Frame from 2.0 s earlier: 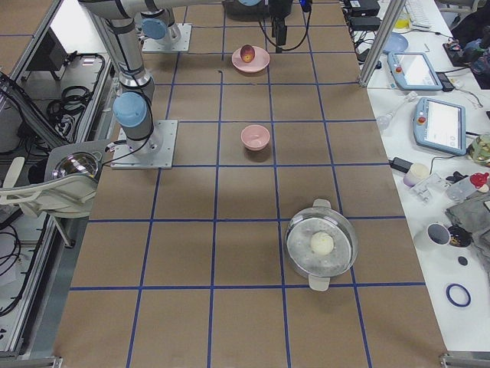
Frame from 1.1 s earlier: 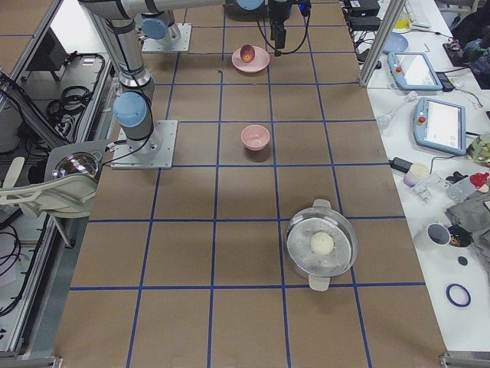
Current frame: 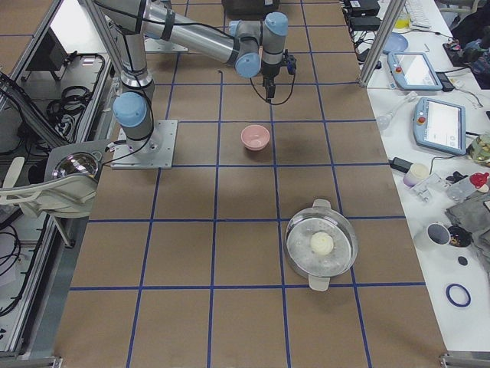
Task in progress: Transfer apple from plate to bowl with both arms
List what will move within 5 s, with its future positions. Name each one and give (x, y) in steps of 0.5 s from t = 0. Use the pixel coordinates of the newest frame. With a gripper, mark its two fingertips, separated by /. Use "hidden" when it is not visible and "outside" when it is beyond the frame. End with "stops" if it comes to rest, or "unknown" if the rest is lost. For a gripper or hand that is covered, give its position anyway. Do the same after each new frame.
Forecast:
red apple: hidden hidden hidden (247, 54) (243, 53) (240, 53) hidden hidden hidden (253, 57) (257, 63)
small pink bowl: (255, 137) (255, 137) (255, 137) (255, 136) (257, 128) (258, 120) (258, 112) (257, 104) (256, 97) stops
left gripper: outside outside outside (252, 55)/(253, 47) (248, 57)/(249, 49) (243, 58)/(245, 51) (244, 58)/(246, 51) (248, 57)/(249, 50) (252, 56)/(252, 48) (258, 61)/(256, 53) (265, 69)/(260, 62)
right gripper: (269, 102)/(270, 97) (269, 118)/(271, 112) (265, 137)/(267, 131) (262, 151)/(263, 145) (261, 141)/(263, 136) (261, 131)/(262, 128) (260, 122)/(261, 119) (260, 115)/(260, 111) (259, 107)/(260, 103) (264, 81)/(265, 76) (269, 60)/(270, 54)

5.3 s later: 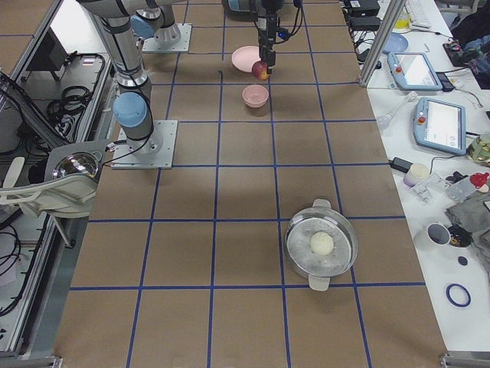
red apple: (260, 70) (258, 83) (258, 90) (257, 95) stops
left gripper: (269, 74)/(263, 68) (267, 87)/(261, 81) (267, 88)/(260, 81) (266, 82)/(260, 75) (265, 57)/(261, 50) outside outside outside outside outside outside

